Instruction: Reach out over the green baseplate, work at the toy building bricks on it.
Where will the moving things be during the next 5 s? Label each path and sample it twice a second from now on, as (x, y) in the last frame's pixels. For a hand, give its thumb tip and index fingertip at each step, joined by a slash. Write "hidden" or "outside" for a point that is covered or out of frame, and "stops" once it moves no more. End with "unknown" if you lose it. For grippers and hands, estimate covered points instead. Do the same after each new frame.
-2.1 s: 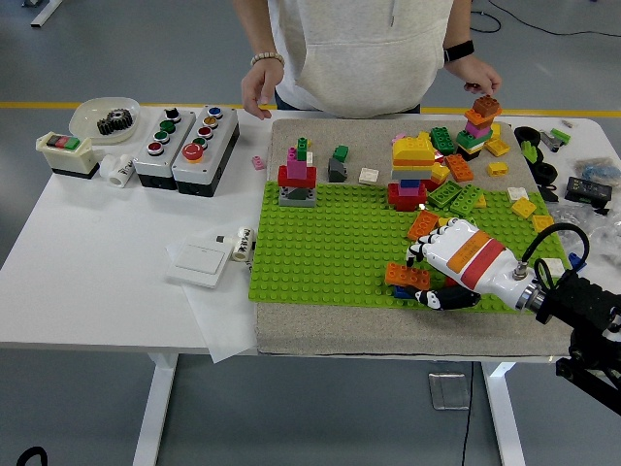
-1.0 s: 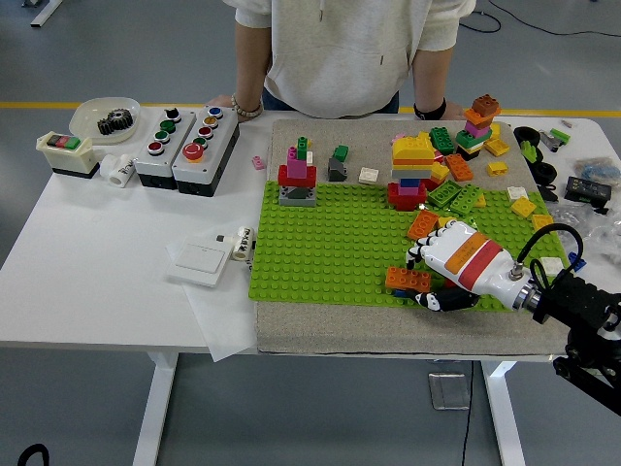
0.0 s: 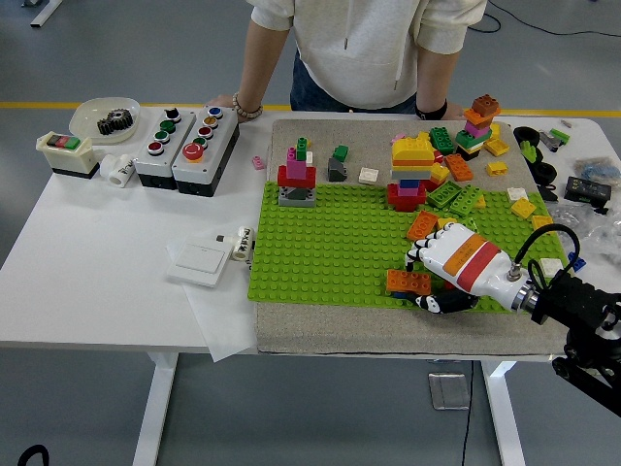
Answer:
white five-fingered robot hand: (405, 295)/(409, 271) (404, 296)/(407, 270) (405, 296)/(404, 267) (405, 296)/(400, 264) (401, 299)/(394, 262) (391, 299)/(387, 253) (391, 309)/(392, 281) (392, 311)/(394, 284) (398, 311)/(401, 285) stops

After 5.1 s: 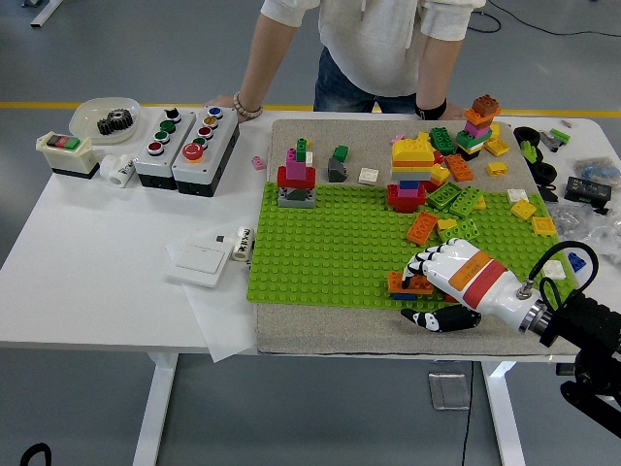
white five-fingered robot hand: (401, 312)/(405, 287) (402, 313)/(405, 288) (400, 315)/(403, 289) (397, 314)/(401, 289) (396, 313)/(398, 289) (394, 310)/(396, 288) (392, 310)/(394, 287) (391, 309)/(393, 287) (390, 309)/(392, 287) (400, 307)/(402, 285) (403, 309)/(405, 286)

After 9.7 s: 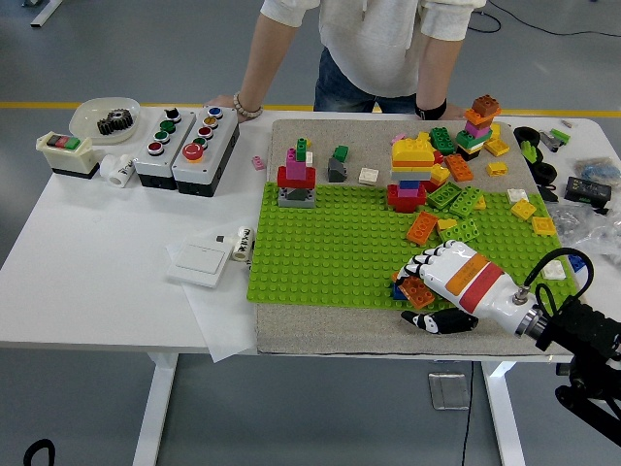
white five-fingered robot hand: (402, 315)/(398, 285) (402, 312)/(398, 282) (402, 311)/(397, 282) (401, 310)/(396, 280) (402, 306)/(398, 275) (412, 299)/(410, 268) (415, 302)/(422, 250) (408, 308)/(417, 256) (409, 306)/(422, 257) (406, 307)/(423, 264) (407, 300)/(424, 269)

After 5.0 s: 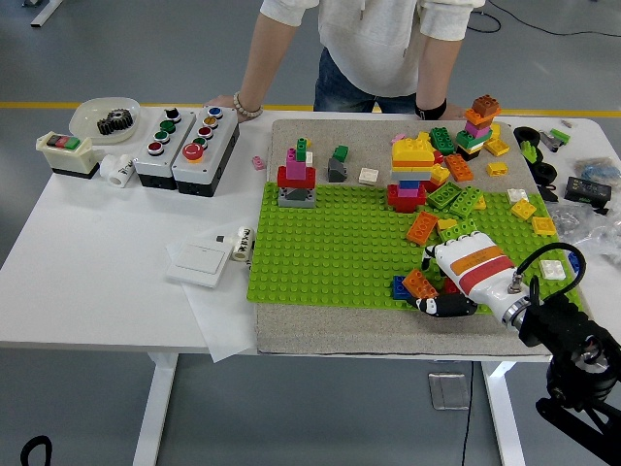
orange 2x4 toy brick: (421, 287) (420, 285) (420, 285) (420, 285) (420, 285) (421, 285) (421, 286) (418, 288) (416, 287) (410, 288) (405, 289)
white five-fingered robot hand: (407, 300)/(424, 269) (408, 294)/(424, 269) (406, 296)/(419, 271) (405, 293)/(420, 272) (404, 291)/(420, 273) (404, 290)/(421, 274) (403, 290)/(419, 276) (399, 291)/(415, 278) (397, 290)/(412, 276) (388, 294)/(405, 278) (384, 296)/(400, 279)

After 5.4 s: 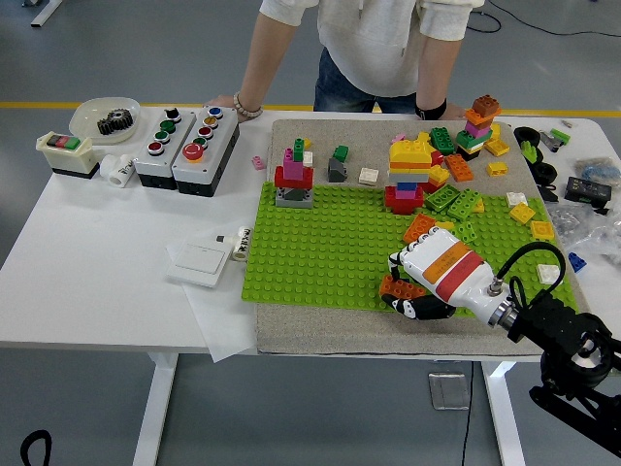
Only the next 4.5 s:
white five-fingered robot hand: (382, 297)/(396, 280) (383, 291)/(396, 274) (384, 301)/(396, 282) (387, 290)/(400, 275) (391, 290)/(404, 273) (393, 294)/(403, 275) (394, 295)/(402, 276) (396, 289)/(406, 271) (396, 296)/(404, 271) (397, 308)/(406, 273)

